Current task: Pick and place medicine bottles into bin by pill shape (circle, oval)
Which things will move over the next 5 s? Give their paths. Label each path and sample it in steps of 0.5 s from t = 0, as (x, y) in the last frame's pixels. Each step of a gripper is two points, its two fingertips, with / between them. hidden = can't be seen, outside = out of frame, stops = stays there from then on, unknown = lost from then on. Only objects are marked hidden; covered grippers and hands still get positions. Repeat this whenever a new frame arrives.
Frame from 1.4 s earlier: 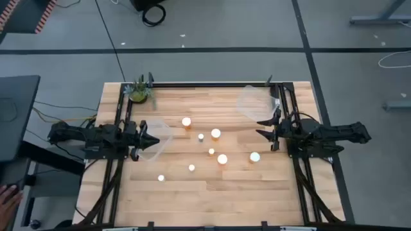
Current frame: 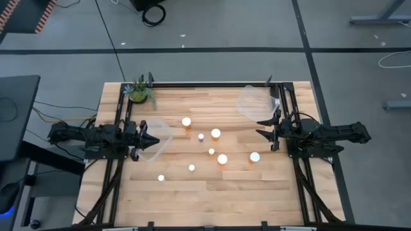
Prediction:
robot's left gripper: (159, 140)/(159, 141) (159, 140)/(159, 142) (159, 140)/(159, 141) (159, 140)/(159, 141) (159, 140)/(159, 142) (159, 139)/(159, 140) (157, 129)/(157, 129) (152, 119)/(152, 120) (150, 111)/(150, 112) (168, 126)/(168, 126) (172, 152)/(172, 153)

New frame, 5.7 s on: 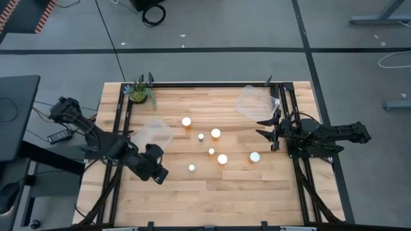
robot's left gripper: (166, 174)/(166, 174) (158, 183)/(159, 183) (154, 186)/(159, 187) (153, 185)/(161, 188) (155, 185)/(163, 188) (157, 181)/(165, 184) (160, 178)/(166, 181) (161, 178)/(167, 180) (163, 177)/(167, 180) (163, 166)/(168, 169) (160, 156)/(164, 159)

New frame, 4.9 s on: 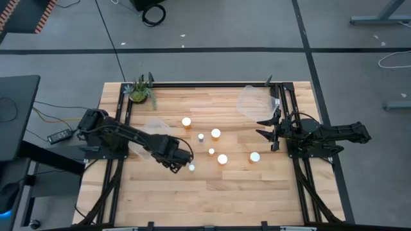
robot's left gripper: (161, 157)/(165, 160) (150, 150)/(154, 154) (148, 141)/(152, 145) (150, 136)/(154, 140) (149, 125)/(153, 130) (143, 119)/(148, 122) (145, 116)/(150, 119) (146, 119)/(150, 122) (150, 129)/(153, 132) (156, 133)/(160, 136) (161, 133)/(165, 135)

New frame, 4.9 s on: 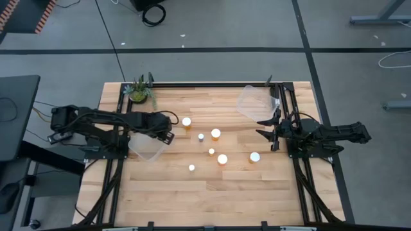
robot's left gripper: (161, 132)/(165, 134) (160, 136)/(164, 139) (158, 135)/(165, 139) (156, 138)/(163, 143) (152, 141)/(159, 146) (161, 134)/(169, 139) (179, 147)/(186, 152) (191, 159)/(198, 166) (190, 161)/(196, 169) (191, 163)/(195, 172) (192, 163)/(195, 173)

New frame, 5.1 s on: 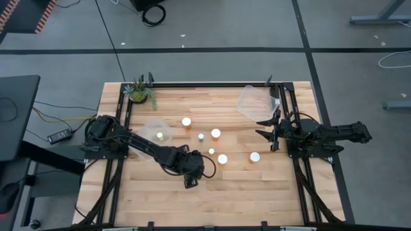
robot's left gripper: (192, 163)/(195, 173) (192, 164)/(193, 171) (192, 165)/(193, 170) (188, 169)/(190, 174) (171, 165)/(173, 170) (156, 159)/(159, 165) (156, 151)/(159, 156) (151, 142)/(154, 146) (145, 141)/(149, 145) (144, 147)/(149, 151) (143, 148)/(149, 152)

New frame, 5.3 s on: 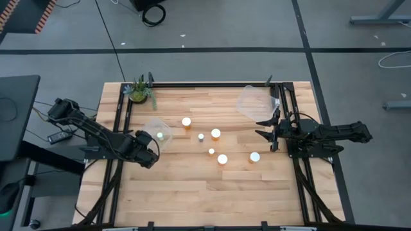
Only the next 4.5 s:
robot's left gripper: (142, 147)/(149, 152) (149, 142)/(155, 147) (166, 140)/(172, 145) (179, 139)/(184, 144) (193, 134)/(198, 140) (195, 134)/(200, 142) (201, 134)/(205, 141) (201, 135)/(203, 139) (198, 141)/(200, 145) (182, 149)/(184, 153)

